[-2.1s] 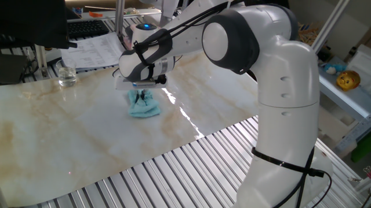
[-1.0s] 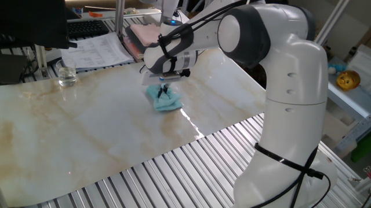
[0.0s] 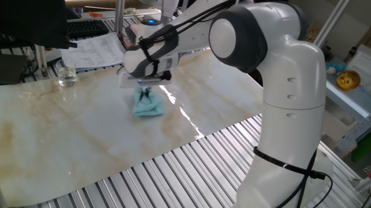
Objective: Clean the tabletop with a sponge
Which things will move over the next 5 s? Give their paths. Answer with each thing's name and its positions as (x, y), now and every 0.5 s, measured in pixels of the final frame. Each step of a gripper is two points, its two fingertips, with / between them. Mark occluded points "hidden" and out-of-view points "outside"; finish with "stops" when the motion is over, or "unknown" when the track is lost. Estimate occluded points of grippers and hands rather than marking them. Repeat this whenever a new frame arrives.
turquoise cloth: (148, 102) (139, 105) (136, 106) (136, 105) (133, 100) (133, 94) (136, 93) (141, 90) (145, 89) (138, 91) (128, 93)
gripper: (145, 101)/(144, 101) (135, 104)/(133, 104) (134, 104)/(132, 105) (134, 104)/(132, 105) (130, 99)/(128, 100) (130, 93)/(128, 93) (134, 93)/(132, 93) (139, 89)/(137, 90) (144, 87)/(143, 88) (137, 89)/(136, 89) (124, 91)/(123, 92)

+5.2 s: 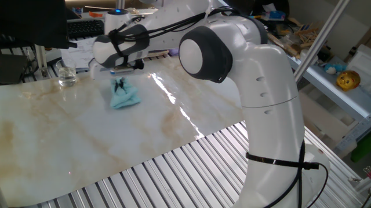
turquoise cloth: (124, 94) (123, 96) (132, 96) (141, 97) (149, 97) (155, 98) (155, 98) (156, 100) (164, 105) (170, 109) (164, 114)
gripper: (120, 92)/(119, 93) (117, 95)/(116, 95) (131, 95)/(129, 96) (143, 96)/(141, 96) (151, 95)/(149, 96) (154, 96)/(152, 96) (153, 96)/(151, 97) (153, 97)/(151, 97) (162, 103)/(160, 103) (169, 105)/(168, 106) (163, 111)/(161, 112)

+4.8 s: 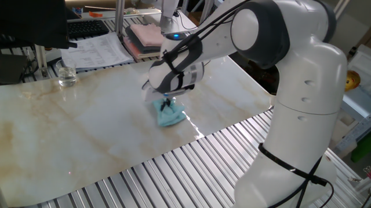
turquoise cloth: (168, 112) (159, 116) (151, 116) (143, 115) (135, 115) (141, 106) (150, 99) (155, 96) (160, 93) (165, 91) (169, 88)
gripper: (166, 110)/(165, 110) (155, 115)/(153, 115) (144, 119)/(143, 120) (133, 124)/(131, 124) (131, 115)/(129, 115) (136, 105)/(134, 105) (143, 97)/(142, 98) (157, 87)/(155, 87) (163, 83)/(162, 84) (170, 84)/(168, 84) (170, 84)/(169, 85)

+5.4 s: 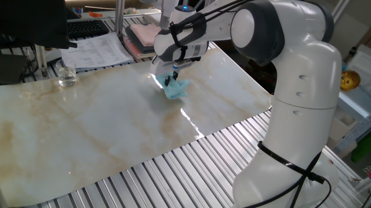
turquoise cloth: (173, 86) (169, 94) stops
gripper: (170, 84)/(169, 85) (170, 84)/(169, 85) (173, 83)/(166, 86) (176, 80)/(160, 86) (167, 78)/(150, 83) (167, 77)/(150, 84) (164, 77)/(148, 84) stops

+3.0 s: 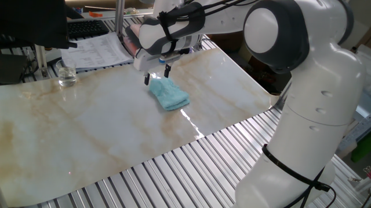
gripper: (165, 77)/(148, 84) (164, 78)/(147, 84) (164, 78)/(147, 84) (164, 78)/(147, 85) (164, 78)/(147, 84) (164, 78)/(147, 84) (164, 78)/(147, 84) (157, 81)/(157, 81) (164, 77)/(164, 77) (164, 81)/(164, 81) (167, 82)/(167, 82)

